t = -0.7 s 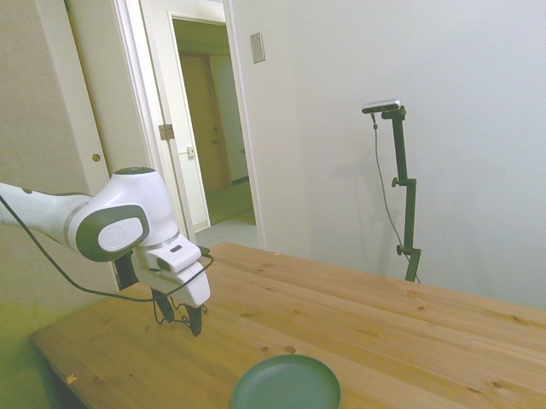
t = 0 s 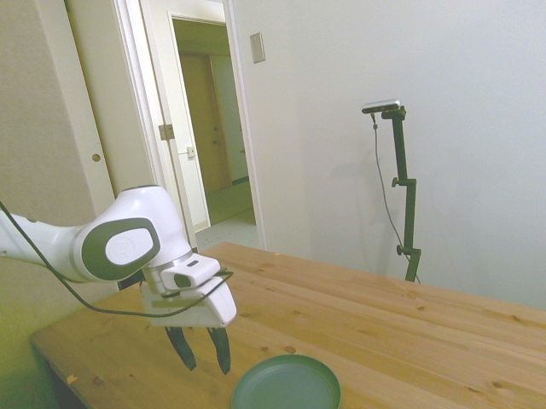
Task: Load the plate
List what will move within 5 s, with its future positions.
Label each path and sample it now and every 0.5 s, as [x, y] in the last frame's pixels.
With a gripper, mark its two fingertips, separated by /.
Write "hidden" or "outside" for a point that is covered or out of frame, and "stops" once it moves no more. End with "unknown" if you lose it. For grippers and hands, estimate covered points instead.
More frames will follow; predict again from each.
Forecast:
green plate: [286, 397] [286, 397] [286, 397] [289, 397] [298, 397] [305, 395] [312, 394] [302, 376] [259, 333] [200, 280] [185, 274]
gripper: [227, 370]/[196, 368] [243, 384]/[207, 394] [267, 377]/[230, 402] [274, 382]/outside [278, 391]/outside [273, 404]/outside outside [257, 388]/[257, 388] [206, 326]/[206, 326] [159, 268]/[159, 268] [152, 253]/[152, 253]

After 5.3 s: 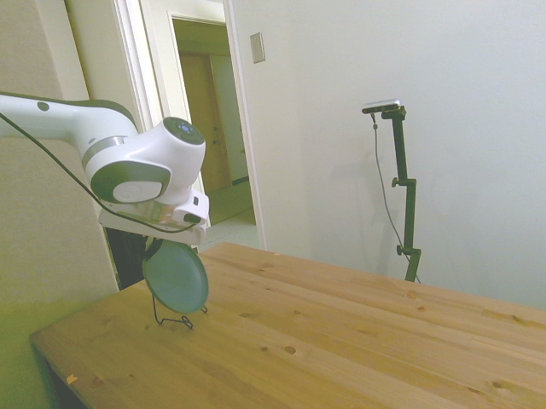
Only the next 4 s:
green plate: [175, 275] [155, 277] [158, 278] [161, 279] [164, 279] [166, 284] [168, 286] stops
gripper: [147, 256]/[147, 256] [126, 258]/[126, 258] [131, 258]/[131, 258] [133, 263]/[133, 263] [138, 263]/[138, 263] [143, 267]/[143, 267] [143, 269]/[143, 269] [144, 271]/[144, 271] [149, 270]/[139, 268]

